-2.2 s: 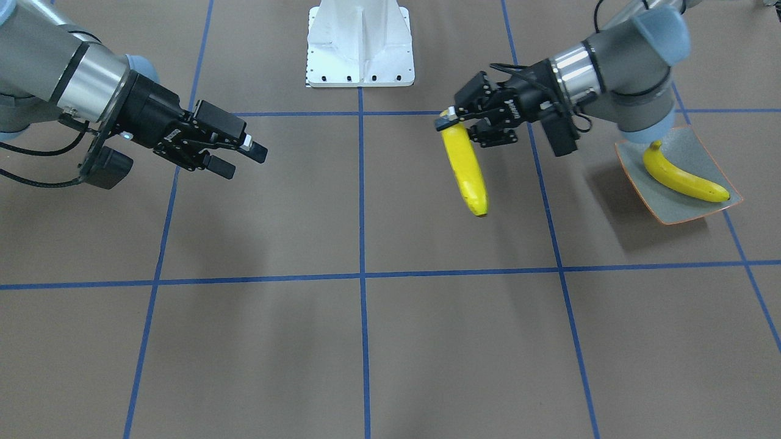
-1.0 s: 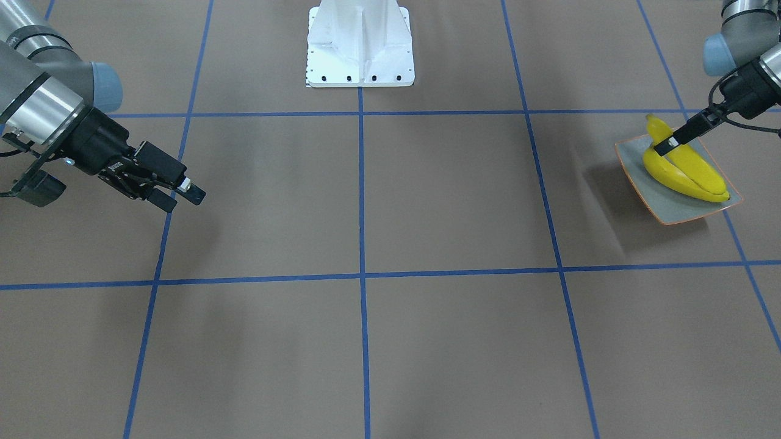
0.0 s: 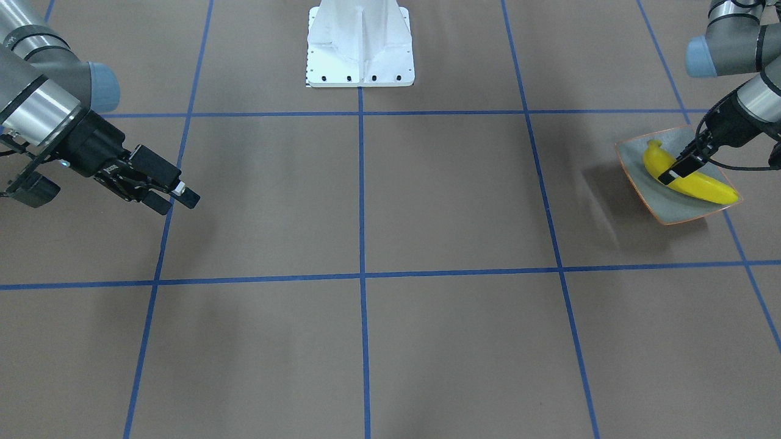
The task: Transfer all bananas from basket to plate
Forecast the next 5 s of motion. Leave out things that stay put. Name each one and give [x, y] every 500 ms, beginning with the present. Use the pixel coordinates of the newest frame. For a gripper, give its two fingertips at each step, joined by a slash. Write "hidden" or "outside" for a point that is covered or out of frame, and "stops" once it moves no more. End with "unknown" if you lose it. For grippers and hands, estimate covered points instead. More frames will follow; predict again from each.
robot's left gripper: [668, 173]/[661, 181] [668, 180]/[661, 188] [673, 175]/[662, 185] [686, 167]/[666, 184] [695, 169]/[670, 179] [718, 172]/[685, 174] stops
robot's right gripper: [195, 204]/[169, 211] [195, 203]/[169, 210] [196, 203]/[170, 210] [196, 201]/[170, 208] [164, 205]/[137, 213] [57, 213]/[22, 220] outside outside outside outside outside

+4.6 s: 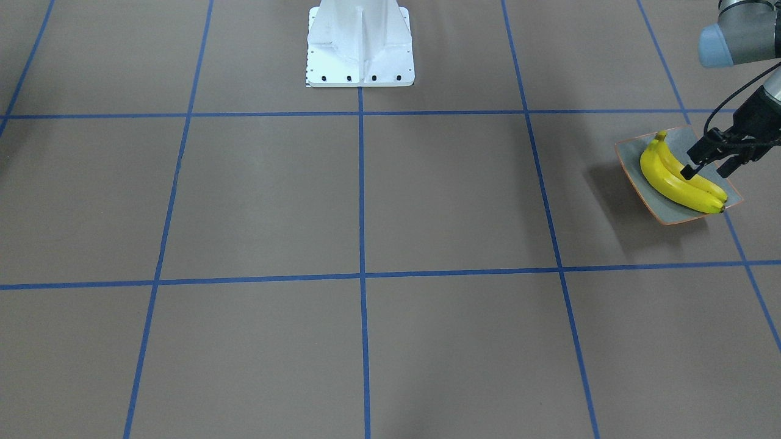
yellow banana: hidden hidden hidden hidden hidden hidden hidden hidden [55, 232] [171, 218] [231, 199]
robot's left gripper: [719, 176]/[685, 177] [718, 179]/[683, 180] [714, 184]/[681, 187] [713, 184]/[681, 187] [713, 184]/[680, 187] [712, 184]/[680, 187] [707, 195]/[674, 196] [681, 218]/[648, 217] [627, 226]/[592, 221] [538, 213]/[501, 196] [435, 177]/[397, 148]
robot's right gripper: outside outside outside outside outside outside outside outside [58, 270]/[36, 270] [188, 247]/[166, 248] [249, 214]/[227, 218]

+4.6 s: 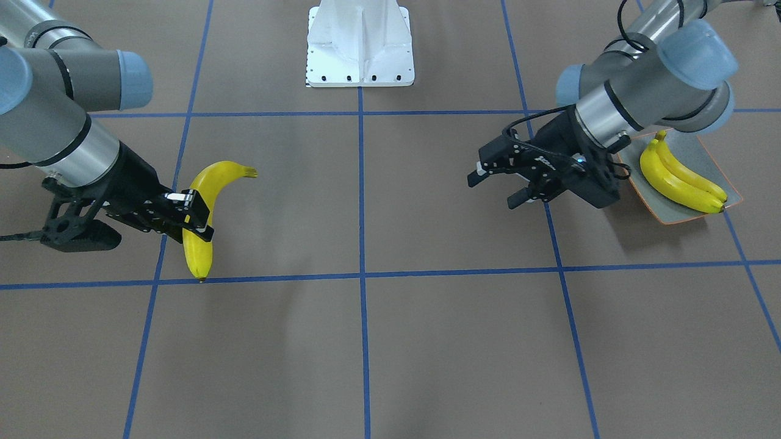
yellow banana: [204, 215] [242, 193] [281, 172] [302, 161] [307, 159] [311, 157] [314, 155] [316, 154] [348, 159] [435, 174] [515, 182]
robot's left gripper: [508, 205]/[471, 184] [414, 167]/[376, 136] [375, 154]/[339, 120] [353, 140]/[318, 104] [337, 133]/[303, 98] [327, 129]/[295, 95] [320, 125]/[296, 100] [316, 123]/[299, 105] [315, 120]/[299, 103] [390, 139]/[374, 126] [524, 167]/[509, 159]
robot's right gripper: [209, 237]/[187, 238] [263, 206]/[242, 210] [301, 179]/[280, 186] [311, 174]/[290, 182] [316, 172]/[295, 179] [321, 170]/[299, 177] [324, 169]/[302, 176] [326, 165]/[303, 174] [330, 152]/[284, 171] [276, 168]/[228, 183] [236, 196]/[187, 206]

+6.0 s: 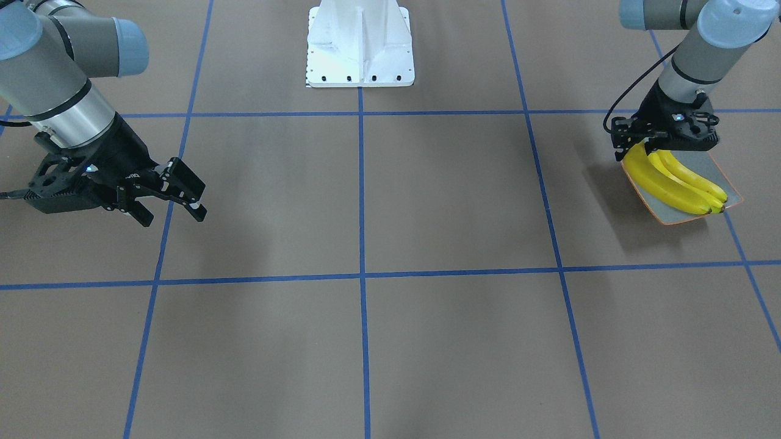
robot's left gripper: [638, 159]/[618, 158] [644, 160]/[624, 159] [650, 162]/[630, 163] [655, 164]/[635, 165] [666, 164]/[629, 166] [663, 166]/[619, 165] [642, 178]/[596, 176] [636, 180]/[590, 177] stops
robot's right gripper: [201, 217]/[152, 222] [198, 218]/[149, 223] [196, 218]/[147, 222] [192, 219]/[143, 223] [190, 220]/[141, 224] [161, 223]/[112, 226] [31, 228]/outside outside outside outside outside

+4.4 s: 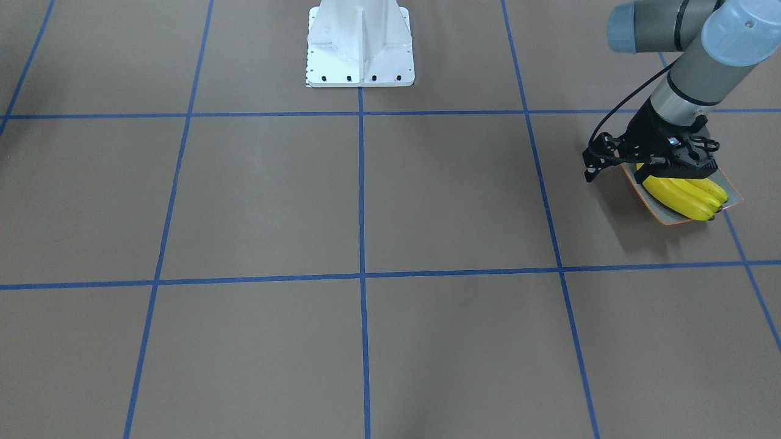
bright yellow banana: hidden hidden hidden hidden hidden hidden hidden [2, 254] [140, 228] [294, 199] [326, 175]
robot's left gripper: [635, 181]/[589, 178] [635, 181]/[589, 179] [634, 181]/[588, 179] [633, 182]/[587, 179] [632, 181]/[586, 178] [630, 183]/[583, 179] [610, 195]/[563, 193] [574, 208]/[527, 210] [535, 221]/[492, 225] [479, 216]/[440, 216] [438, 194]/[400, 185]
robot's right gripper: outside outside outside outside outside outside outside outside [181, 232]/[169, 231] [301, 176]/[290, 180] [348, 140]/[339, 147]

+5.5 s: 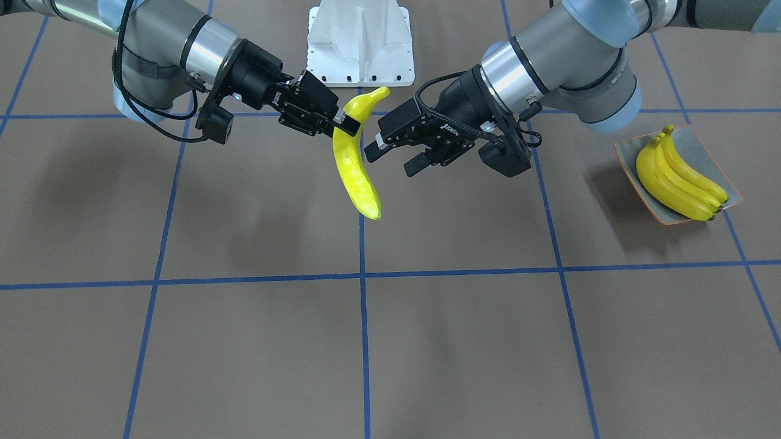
bright yellow banana: [354, 152] [356, 148] [359, 144] [358, 140] [357, 136] [357, 134] [375, 139] [444, 161] [513, 184] [587, 192] [664, 188]
robot's left gripper: [406, 172]/[370, 158] [393, 166]/[360, 147] [379, 157]/[347, 139] [370, 158]/[342, 141] [366, 162]/[340, 147] [356, 159]/[339, 149] [355, 159]/[341, 151] [419, 183]/[407, 178] [507, 209]/[496, 208] [588, 214]/[577, 212] [673, 208]/[661, 207]
robot's right gripper: [357, 132]/[348, 140] [357, 128]/[351, 136] [360, 123]/[356, 130] [358, 121]/[355, 128] [357, 116]/[354, 123] [359, 113]/[355, 121] [344, 101]/[339, 120] [285, 127]/[279, 149] [212, 188]/[195, 206] [123, 225]/[90, 241] [48, 241]/[3, 255]

